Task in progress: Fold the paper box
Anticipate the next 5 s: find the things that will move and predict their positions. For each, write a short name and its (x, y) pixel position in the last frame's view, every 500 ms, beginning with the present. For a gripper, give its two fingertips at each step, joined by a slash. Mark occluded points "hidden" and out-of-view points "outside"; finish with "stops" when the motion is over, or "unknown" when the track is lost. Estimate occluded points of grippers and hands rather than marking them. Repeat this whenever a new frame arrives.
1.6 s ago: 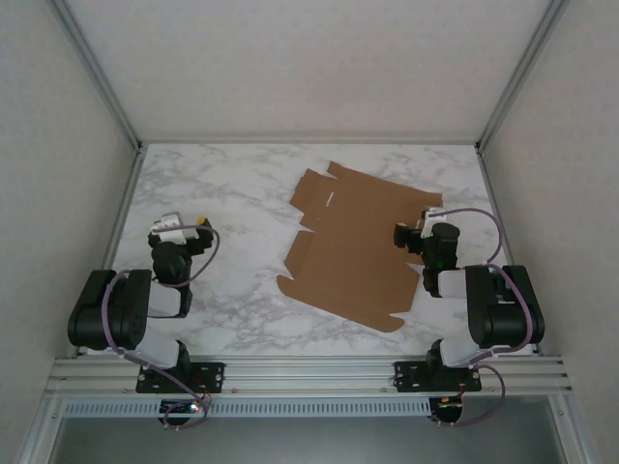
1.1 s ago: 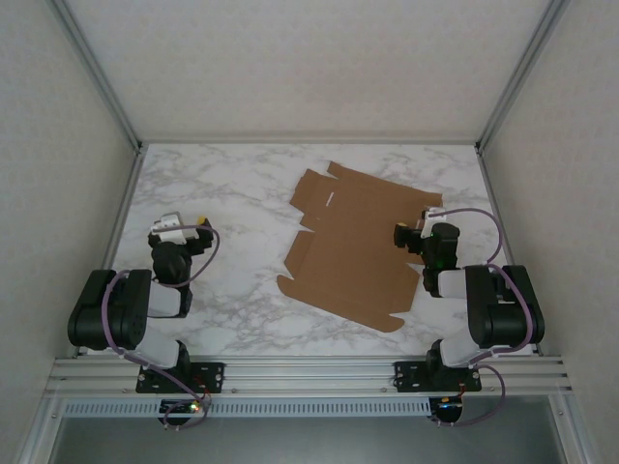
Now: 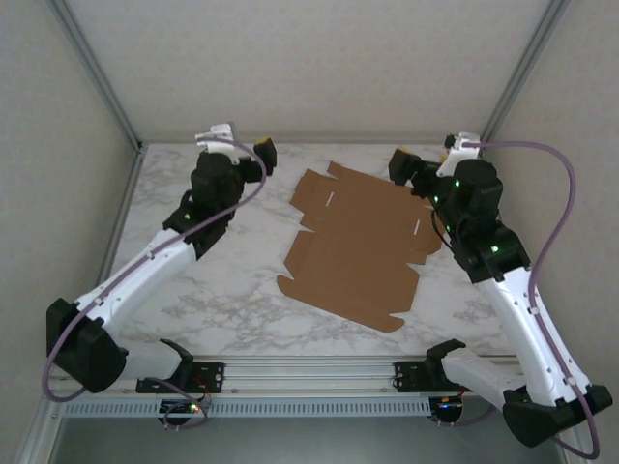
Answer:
brown cardboard box blank: (358, 246) (358, 246) (358, 246) (352, 244) (341, 241) (333, 241) (328, 244) (330, 246) (335, 240) (331, 230) (332, 224)
robot's left gripper: (225, 145)/(263, 139) (235, 191)/(266, 181) (252, 204)/(278, 195) (262, 209)/(285, 201) (269, 207)/(286, 200) (247, 194)/(264, 186) (261, 198)/(263, 197) (259, 193)/(259, 193) (266, 194)/(267, 194) (259, 188)/(260, 189) (260, 186)/(261, 187)
robot's right gripper: (401, 151)/(440, 159) (386, 229)/(421, 239) (386, 250)/(408, 258) (391, 251)/(397, 254) (384, 242)/(390, 243) (366, 246)/(372, 246) (363, 248)/(368, 247) (344, 191)/(369, 195) (353, 159)/(373, 186) (358, 145)/(365, 178) (357, 147)/(360, 171)

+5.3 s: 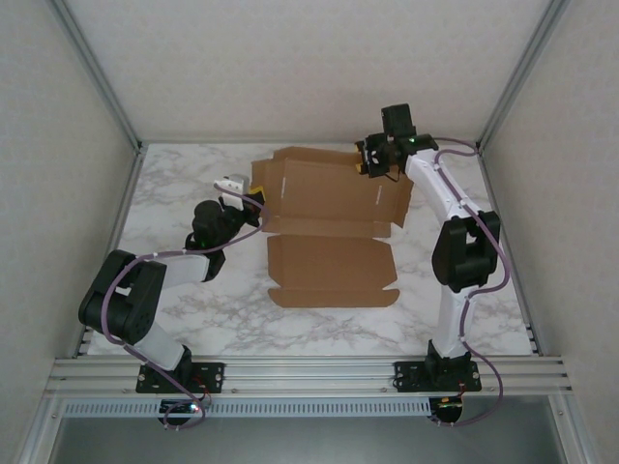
brown cardboard box blank: (332, 225) (341, 234) stops
robot's left gripper: (260, 187)/(261, 187) (246, 181)/(255, 183) (253, 138)/(262, 135) (274, 174)/(281, 160) (289, 186)/(295, 170) (298, 181)/(302, 171) (286, 181)/(292, 169) (260, 199)/(270, 192) (278, 225)/(294, 221) (276, 233)/(294, 228) (282, 224)/(298, 219)
robot's right gripper: (357, 153)/(358, 164) (361, 168)/(361, 170) stops

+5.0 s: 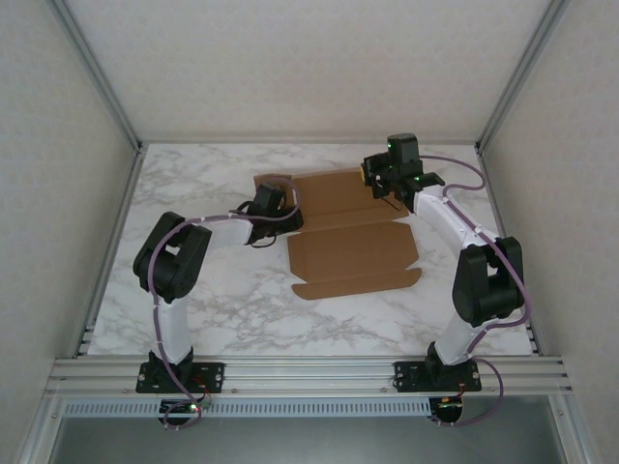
brown cardboard box blank: (342, 231) (344, 231) (344, 232) (342, 234) (340, 236) (342, 238) (346, 239) (349, 240) (346, 239) (348, 239) (357, 243)
robot's left gripper: (282, 224)/(298, 219) (289, 222)/(303, 217) (297, 219)/(311, 216) (306, 218)/(320, 217) (307, 225)/(320, 223) (304, 225)/(318, 224) (295, 224)/(310, 223) (288, 210)/(303, 210) (212, 180)/(228, 171) (242, 219)/(256, 214) (275, 213)/(288, 215)
robot's right gripper: (363, 170)/(363, 170) (365, 169)/(365, 169) (365, 170)/(365, 170) (363, 173)/(363, 173) (362, 176)/(362, 176) (363, 177)/(363, 177) (365, 183)/(365, 183) stops

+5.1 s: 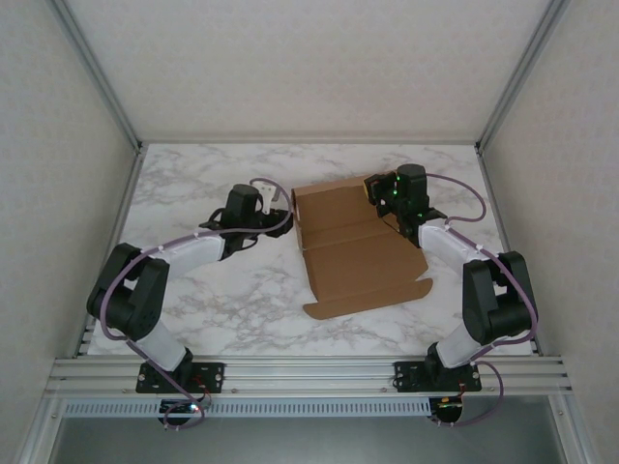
brown cardboard box blank: (359, 244) (360, 244) (360, 244) (359, 244) (357, 245) (356, 247) (355, 250) (355, 251) (355, 251) (355, 251) (350, 253)
robot's left gripper: (278, 214)/(291, 217) (281, 218)/(295, 221) (292, 220)/(306, 225) (297, 211)/(310, 214) (293, 205)/(305, 207) (294, 210)/(307, 213) (287, 221)/(303, 225) (284, 225)/(301, 230) (287, 220)/(305, 225) (292, 219)/(311, 224) (292, 216)/(299, 217)
robot's right gripper: (365, 182)/(365, 182) (365, 183)/(365, 183) (365, 182)/(365, 182) (367, 181)/(367, 181) (363, 183)/(363, 183) (364, 186)/(364, 186) (367, 194)/(367, 194) (368, 197)/(368, 197) stops

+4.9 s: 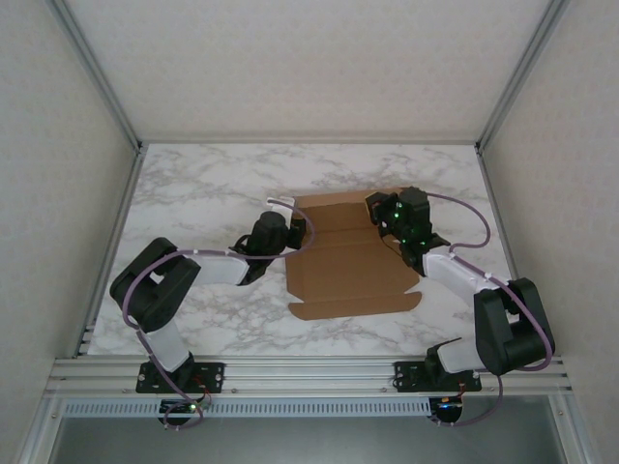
brown cardboard box blank: (352, 252) (341, 255) (334, 256) (334, 253) (334, 251) (333, 251) (332, 249) (327, 246) (328, 233) (326, 236) (324, 237)
robot's left gripper: (292, 216)/(301, 218) (290, 209)/(293, 209) (285, 206)/(290, 207) (271, 210)/(292, 212) (252, 189)/(274, 189) (258, 206)/(279, 208) (263, 211)/(280, 212) (276, 204)/(278, 204) (266, 206)/(267, 206) stops
robot's right gripper: (367, 199)/(367, 199) (361, 205)/(362, 206) (356, 209)/(357, 210) (357, 210)/(357, 210) (355, 205)/(355, 205) (352, 203)/(352, 204) (350, 202)/(350, 202) (346, 200)/(346, 200) (348, 193)/(360, 210) (361, 157)/(383, 166) (361, 182)/(381, 189)

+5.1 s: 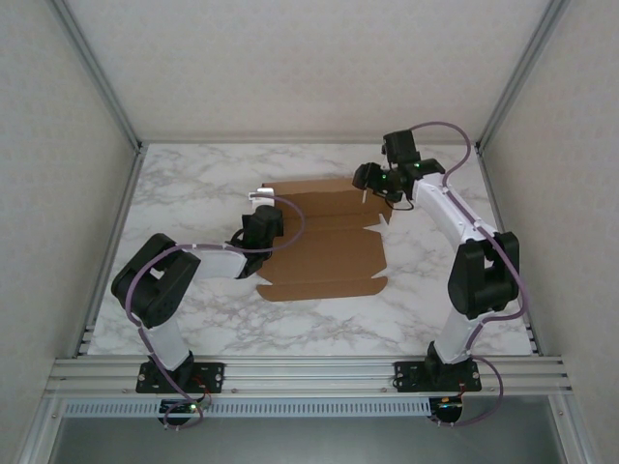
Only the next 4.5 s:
robot's right gripper: (359, 182)/(378, 190) (346, 181)/(358, 193) (345, 183)/(349, 189) (347, 182)/(348, 184) (361, 180)/(375, 196) (384, 218)/(384, 218) (381, 209)/(382, 209) (379, 204)/(388, 207) (383, 219)/(393, 224) (388, 219)/(388, 219)

